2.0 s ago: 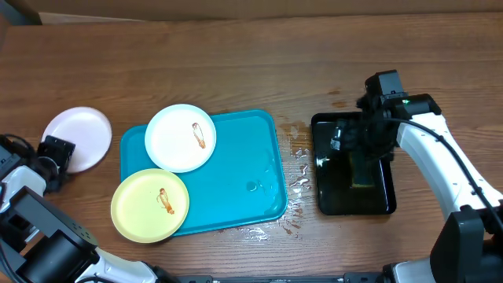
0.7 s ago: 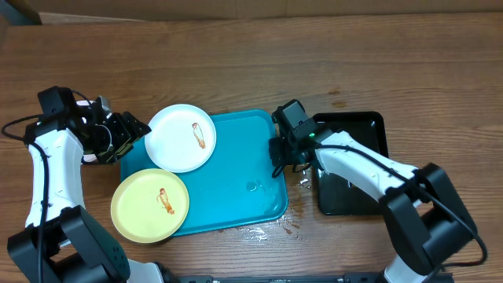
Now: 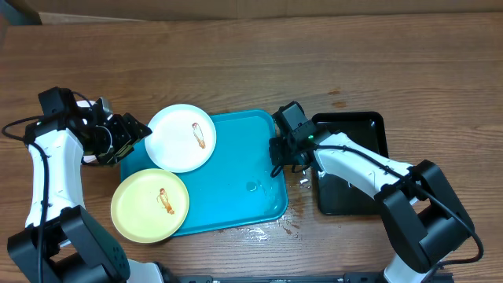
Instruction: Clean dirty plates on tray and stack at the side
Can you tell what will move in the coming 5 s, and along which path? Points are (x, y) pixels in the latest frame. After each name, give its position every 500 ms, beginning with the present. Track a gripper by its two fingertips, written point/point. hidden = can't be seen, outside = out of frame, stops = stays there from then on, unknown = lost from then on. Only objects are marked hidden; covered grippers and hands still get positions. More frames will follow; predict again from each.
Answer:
white plate: (181, 138) (181, 138) (187, 137) (193, 137) (197, 136) (197, 136) (198, 136) (215, 143) (232, 151) (242, 155) (241, 155)
yellow plate: (150, 205) (150, 205) (152, 202) (154, 199) (155, 197) stops
robot's left gripper: (134, 147)/(150, 131) (134, 148)/(150, 131) (134, 148)/(151, 131) (134, 148)/(151, 131) (136, 145)/(152, 129) (148, 126)/(175, 118) (154, 133)/(179, 127) (179, 136)/(200, 133) (206, 152)/(225, 152) (203, 159)/(219, 158) (203, 161)/(211, 160)
robot's right gripper: (277, 155)/(283, 154) (279, 158)/(284, 157) (283, 163)/(283, 163) (291, 174)/(291, 174) (295, 175)/(309, 174) (332, 150)/(357, 151) (351, 148)/(377, 152) (350, 147)/(381, 152) (351, 147)/(384, 151) (349, 156)/(381, 160) (346, 167)/(376, 171)

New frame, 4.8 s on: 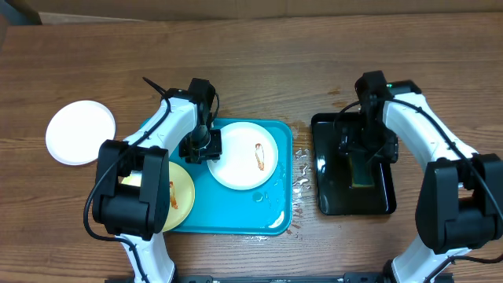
green and yellow sponge: (362, 169) (358, 171) (355, 173) (357, 175) (355, 172) (353, 170) (352, 170) (351, 172) (350, 169) (351, 170) (356, 173)
robot's left gripper: (201, 162)/(214, 160) (203, 160)/(208, 159) (203, 159)/(207, 159) (201, 158)/(207, 158) (198, 157)/(203, 156) (198, 157)/(204, 156) (200, 159)/(200, 159) (203, 161)/(203, 161) stops
robot's right gripper: (347, 160)/(379, 164) (350, 176)/(364, 178) (344, 181)/(371, 185) (341, 177)/(372, 182) (351, 166)/(362, 168) (334, 169)/(360, 172) (337, 172)/(360, 174) (345, 178)/(355, 179) (341, 167)/(352, 169) (347, 170)/(347, 170) (354, 169)/(355, 170)

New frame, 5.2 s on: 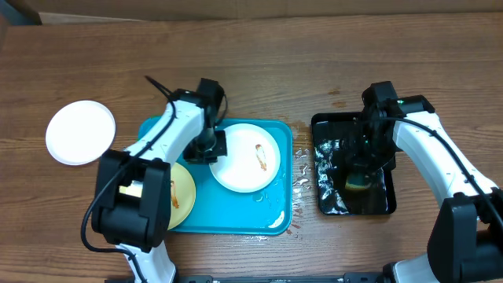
green and yellow sponge: (358, 175) (358, 174) (345, 168) (312, 153) (280, 143) (264, 151) (263, 152) (262, 154) (264, 155) (260, 154) (260, 152)
robot's right gripper: (355, 171)/(356, 171) (355, 169)/(355, 169) (354, 168)/(355, 168) (347, 153)/(348, 153) (270, 142)/(271, 142) (269, 143)/(269, 143) (258, 146)/(277, 134) (261, 152)/(272, 145) (268, 150)/(269, 149) (256, 160)/(259, 158) (260, 155)/(274, 148)

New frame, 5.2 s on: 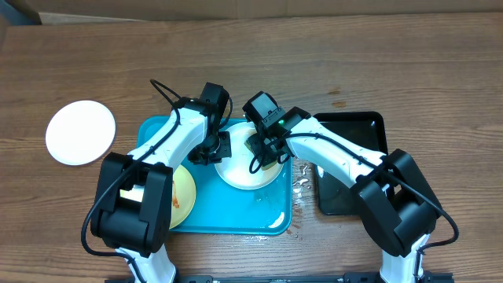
green and yellow sponge: (262, 152) (265, 150) (263, 137) (263, 145) (267, 160) (263, 157) (266, 149) (264, 149) (263, 149) (265, 150) (271, 152)
robot's right gripper: (260, 154)/(274, 147) (268, 149)/(268, 149) (265, 136)/(265, 136) (269, 148)/(269, 148) (267, 162)/(267, 162) (259, 165)/(259, 165) (271, 149)/(271, 149) (269, 158)/(269, 158) (259, 152)/(259, 152) (257, 163)/(257, 163) (271, 161)/(271, 161)

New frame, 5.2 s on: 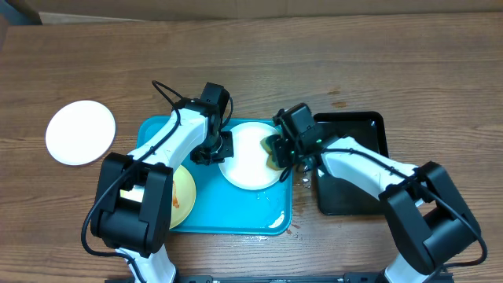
white plate: (253, 156) (254, 155) (249, 155) (240, 154) (238, 144) (239, 133) (231, 127) (215, 122) (167, 120) (90, 131) (73, 139)
green and yellow sponge: (274, 153) (271, 138) (279, 138) (333, 155) (347, 162) (351, 168) stops
robot's left gripper: (219, 160)/(219, 160) (219, 160)/(219, 160) (219, 160)/(219, 160) (206, 157)/(206, 157) (190, 134)/(190, 134) (217, 130)/(217, 130) (216, 125)/(216, 125) (215, 128)/(216, 128) (120, 127)/(121, 127) (35, 162)/(35, 162) (41, 167)/(51, 139)
robot's right gripper: (280, 154)/(280, 154) (275, 138)/(275, 138) (261, 141)/(261, 141) (341, 155)/(341, 155) (350, 168)/(359, 169) (337, 167)/(372, 170) stops

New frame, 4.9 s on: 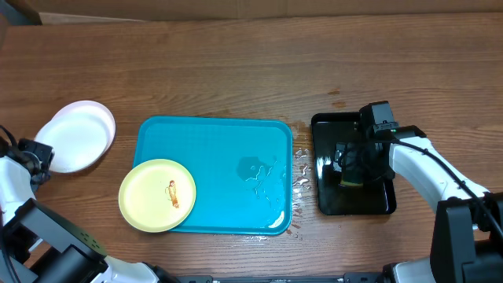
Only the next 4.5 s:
white plate: (72, 141) (79, 133) stops
yellow plate: (157, 195) (157, 195) (157, 195) (157, 195) (158, 194) (172, 186) (198, 170) (217, 158) (221, 156) (221, 156)
robot's left gripper: (41, 167)/(46, 154) (76, 169)/(86, 142) (119, 187)/(125, 182) (117, 204)/(128, 196) (119, 214)/(133, 204) (140, 208)/(152, 198) (171, 190)/(186, 181) (188, 177)/(205, 171) (179, 164)/(190, 159) (188, 169)/(193, 168)

